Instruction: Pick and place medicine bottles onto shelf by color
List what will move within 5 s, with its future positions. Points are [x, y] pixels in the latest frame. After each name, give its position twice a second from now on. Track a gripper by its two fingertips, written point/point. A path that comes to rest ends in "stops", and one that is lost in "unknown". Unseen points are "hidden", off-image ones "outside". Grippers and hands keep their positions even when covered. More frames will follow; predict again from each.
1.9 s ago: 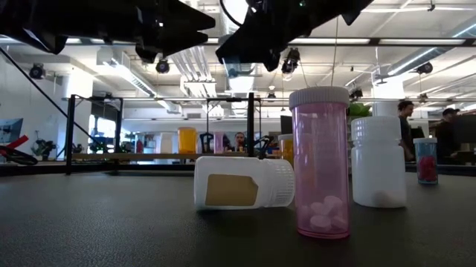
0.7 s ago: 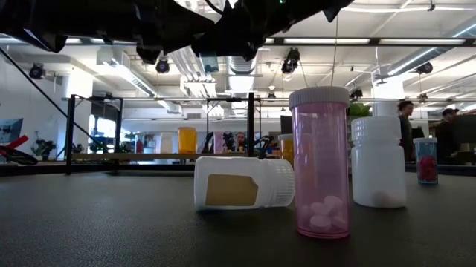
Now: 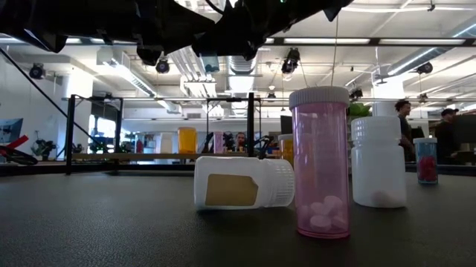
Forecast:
translucent blue pill bottle: [209, 58] [205, 63] [198, 70] [158, 96] [118, 122] [105, 130] [109, 133] [129, 125] [150, 108] [150, 111] [144, 124]
left gripper: [215, 24]/[207, 40] [212, 35]/[205, 46] [207, 57]/[198, 62] [167, 84]/[155, 87] [127, 111]/[113, 112] [113, 119]/[97, 119] [119, 125]/[103, 125] [155, 114]/[129, 117] [165, 96]/[146, 98] [162, 100]/[146, 99] [156, 114]/[140, 112]
right gripper: [192, 46]/[197, 56] [207, 43]/[211, 55] [241, 42]/[242, 56] [246, 61]/[247, 71] [251, 79]/[252, 86] [248, 67]/[249, 75] [248, 68]/[249, 76] stops

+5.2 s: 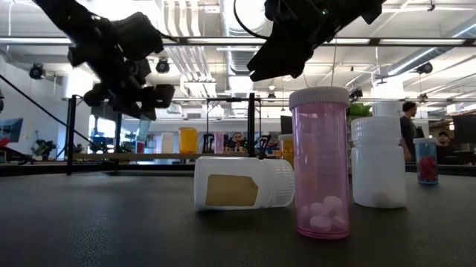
translucent blue pill bottle: [144, 129] [140, 134] [136, 138] [134, 139] stops
left gripper: [155, 119]/[139, 117] [150, 123]/[134, 122] [145, 127]/[129, 126] [143, 128]/[127, 128] [142, 129]/[126, 129] [143, 130]/[127, 130] [144, 130]/[128, 130] [144, 132]/[128, 132] [147, 132]/[125, 132] [153, 120]/[121, 120] [161, 103]/[126, 103]

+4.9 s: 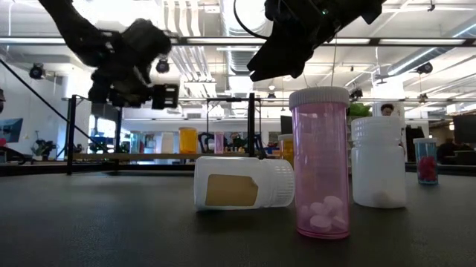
white bottle with tan label: [244, 183] [244, 183] [244, 183] [244, 183] [244, 183] [244, 183] [244, 183] [242, 182] [237, 182] [211, 151] [205, 127]
left gripper: [157, 105]/[118, 104] [179, 97]/[155, 102] [202, 90]/[191, 100] [225, 86]/[215, 99] [269, 87]/[249, 107] [286, 114]/[261, 126] [281, 154]/[253, 153] [267, 182]/[243, 171] [255, 189]/[239, 177] [227, 157]/[215, 151] [222, 126]/[208, 127]

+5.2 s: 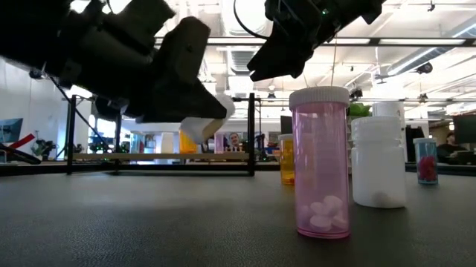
white bottle with tan label: [207, 119] [200, 119] [206, 135] [219, 115] [215, 59] [196, 44] [192, 43] [201, 39] [207, 39] [213, 40] [216, 40]
left gripper: [226, 113]/[210, 117] [216, 113]/[201, 118] [221, 130]/[206, 133] [233, 108]/[219, 113] [228, 50]/[215, 58] [207, 36]/[198, 44] [203, 35]/[194, 43] [210, 30]/[201, 39] [216, 31]/[207, 40] [223, 31]/[213, 40] [226, 31]/[216, 41]
right gripper: [247, 67]/[251, 79] [247, 67]/[251, 79] [247, 67]/[251, 79] [247, 67]/[250, 78] [239, 52]/[244, 67] [224, 22]/[232, 45] [221, 8]/[228, 32] [222, 1]/[228, 27] [221, 8]/[228, 32] [221, 15]/[228, 38] [222, 17]/[229, 39]

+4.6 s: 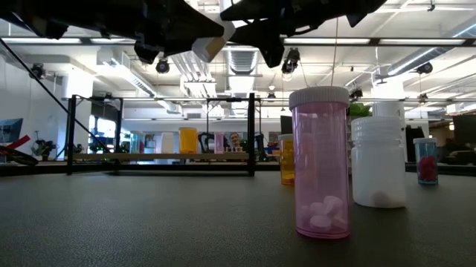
white bottle with tan label: [214, 40] [217, 41] [224, 49] [226, 74] [214, 98] [204, 91] [197, 85] [198, 84] [195, 87] [180, 97] [168, 110]
left gripper: [224, 31]/[214, 40] [227, 31]/[216, 41] [227, 41]/[216, 51] [223, 63]/[212, 73] [220, 81]/[207, 90] [217, 95]/[197, 98] [214, 96]/[188, 98] [215, 93]/[191, 95] [212, 96]/[190, 97] [195, 107]/[175, 106] [179, 120]/[160, 117]
right gripper: [221, 16]/[228, 39] [222, 18]/[230, 39] [227, 27]/[234, 46] [225, 54]/[233, 67] [207, 80]/[219, 86] [197, 73]/[209, 78] [191, 67]/[206, 73] [192, 66]/[208, 73] [219, 55]/[227, 62] [260, 60]/[264, 65] [287, 66]/[291, 70]

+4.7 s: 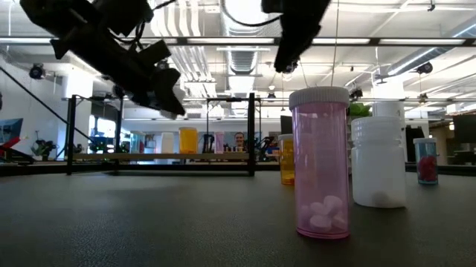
white bottle with tan label: [172, 102] [165, 115] [158, 129] [155, 136] [156, 137] [157, 140] stops
left gripper: [184, 113]/[165, 110] [176, 124]/[157, 123] [167, 136]/[150, 135] [164, 141]/[148, 143] [165, 141]/[149, 143] [166, 143]/[150, 146] [167, 144]/[151, 146] [167, 145]/[151, 147] [172, 141]/[148, 145] [175, 132]/[149, 137] [178, 115]/[155, 118]
right gripper: [276, 68]/[281, 71] [295, 64]/[297, 69] [313, 59]/[314, 67] [326, 64]/[325, 73] [325, 73]/[325, 82] stops

